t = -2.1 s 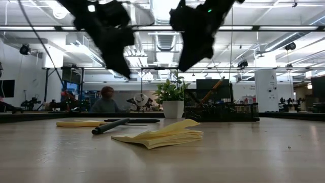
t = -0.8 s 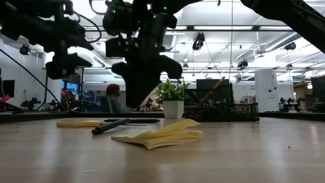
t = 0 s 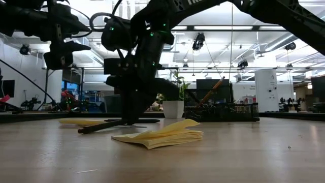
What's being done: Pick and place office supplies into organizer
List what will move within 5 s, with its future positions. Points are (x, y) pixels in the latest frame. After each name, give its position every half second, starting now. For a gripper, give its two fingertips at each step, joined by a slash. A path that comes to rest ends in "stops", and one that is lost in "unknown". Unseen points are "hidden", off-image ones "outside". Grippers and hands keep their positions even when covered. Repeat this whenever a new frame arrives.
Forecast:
dark grey pen: (105, 126) (99, 121) (111, 93) (151, 67) (155, 61) (159, 55) (162, 50) (164, 50) (166, 49) (172, 58) (180, 73)
robot's left gripper: (89, 46)/(88, 30) (89, 47)/(88, 31) (94, 36)/(92, 20) (110, 33)/(107, 19) (131, 44)/(127, 35) (144, 46)/(139, 38) (146, 47)/(142, 41) (143, 54)/(142, 52) (144, 55)/(144, 55) (171, 57)/(170, 58) (188, 79)/(188, 80)
robot's right gripper: (128, 125)/(124, 124) (132, 127)/(131, 127) (135, 98)/(135, 98) (168, 72)/(168, 72) (182, 60)/(182, 60) (182, 57)/(182, 57) (182, 57)/(182, 57) (182, 57)/(182, 57) (218, 56)/(219, 57) (264, 47)/(266, 46) (260, 47)/(262, 46)

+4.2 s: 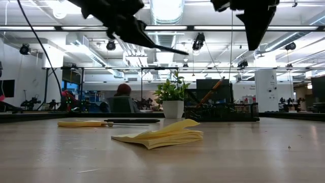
dark grey pen: (167, 49) (175, 64) (183, 79) (190, 94) stops
black pen: (132, 121) (132, 121) (132, 121) (132, 121) (132, 121) (132, 121) (132, 121) (130, 120) (128, 119) (126, 118) (124, 119)
robot's left gripper: (154, 47)/(153, 47) (178, 68)/(178, 68) (191, 87)/(190, 88) (187, 76)/(184, 80) (140, 81)/(136, 80) (109, 82)/(106, 80) (108, 78)/(106, 75) (108, 78)/(106, 75) (108, 78)/(106, 76) (101, 90)/(99, 89) (103, 104)/(99, 106)
robot's right gripper: (252, 52)/(254, 51) (267, 46)/(269, 46) (257, 47)/(260, 47) (257, 49)/(259, 48) (189, 62)/(190, 63) (144, 86)/(144, 86) (147, 114)/(148, 113) (151, 126)/(152, 125) (154, 129)/(154, 128) (141, 125)/(142, 125) (140, 126)/(140, 126)

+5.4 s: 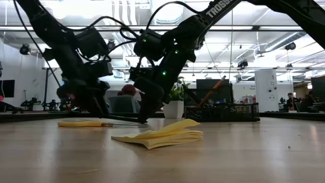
black pen: (123, 119) (125, 110) (133, 100) (161, 82) (185, 73) (192, 97) (190, 108) stops
robot's left gripper: (107, 115)/(103, 118) (106, 122)/(105, 123) (118, 86)/(117, 86) (150, 51)/(150, 52) (175, 67)/(174, 68) (186, 84)/(184, 86) (187, 78)/(186, 78) (174, 86)/(174, 86) (168, 87)/(171, 81) (167, 103)/(172, 94) (174, 105)/(179, 96)
robot's right gripper: (139, 126)/(139, 126) (138, 125)/(138, 125) (162, 88)/(164, 89) (206, 34)/(209, 36) (246, 22)/(247, 24) (269, 15)/(269, 18) (268, 20)/(269, 21) (290, 16)/(290, 18) (304, 17)/(305, 19) stops

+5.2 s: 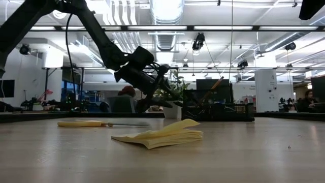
black pen: (190, 108) (190, 107) (190, 106) (188, 90) (185, 71) (190, 78) (195, 86) (196, 96) stops
robot's left gripper: (172, 107)/(177, 99) (176, 104)/(179, 99) (177, 102)/(178, 100) (181, 92)/(181, 92) (171, 52)/(171, 52) (179, 54)/(179, 54) (189, 70)/(189, 70) (180, 68)/(183, 67) (111, 83)/(104, 80) (87, 109)/(76, 109) (83, 131)/(71, 133)
robot's right gripper: (304, 19)/(304, 21) (304, 20)/(305, 21) (304, 20)/(305, 21) (304, 20)/(305, 21) (304, 22)/(305, 23) (303, 23)/(304, 24) (303, 23)/(304, 24) (303, 23)/(303, 24) (288, 33)/(289, 33) (285, 35)/(285, 35) (285, 35)/(285, 35)

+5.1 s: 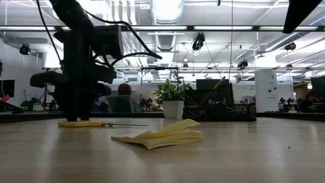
yellow-handled scissors: (100, 124) (117, 108) (153, 61) (173, 68) (180, 78) (185, 84) (189, 90) stops
robot's left gripper: (83, 133)/(73, 135) (96, 120)/(92, 121) (146, 48)/(144, 50) (164, 60)/(162, 62) (178, 64)/(176, 65) (178, 77)/(175, 79) (189, 70)/(181, 77) (175, 51)/(172, 58) (129, 73)/(121, 66) (133, 99)/(127, 84) (125, 134)/(122, 121)
robot's right gripper: (285, 35)/(286, 35) (286, 35)/(286, 35) (287, 35)/(287, 35) (290, 35)/(291, 35) (301, 35)/(301, 35) (303, 35)/(302, 35) (302, 34)/(301, 35) (289, 33)/(288, 34) (237, 44)/(234, 47) (235, 99)/(227, 98) (193, 80)/(177, 76)

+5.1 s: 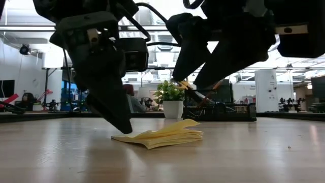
yellow sticky note pad: (160, 135) (163, 136) (162, 112) (188, 103) (214, 94) (240, 85) (233, 101) (231, 102) (232, 108) (232, 113) (232, 113)
robot's left gripper: (128, 134)/(126, 122) (136, 140)/(134, 128) (145, 132)/(144, 118) (142, 82)/(139, 67) (144, 57)/(146, 44) (144, 65)/(146, 52) (144, 65)/(145, 53) (142, 68)/(143, 56) (136, 74)/(137, 64) (127, 81)/(127, 72) (35, 92)/outside
robot's right gripper: (194, 85)/(176, 80) (192, 143)/(170, 125) (168, 137)/(159, 124) (188, 72)/(188, 72) (253, 72)/(253, 72) (242, 93)/(242, 93) (234, 110)/(234, 110) (237, 105)/(238, 107) (251, 95)/(251, 96) (235, 88)/(237, 89) (255, 82)/(250, 85)

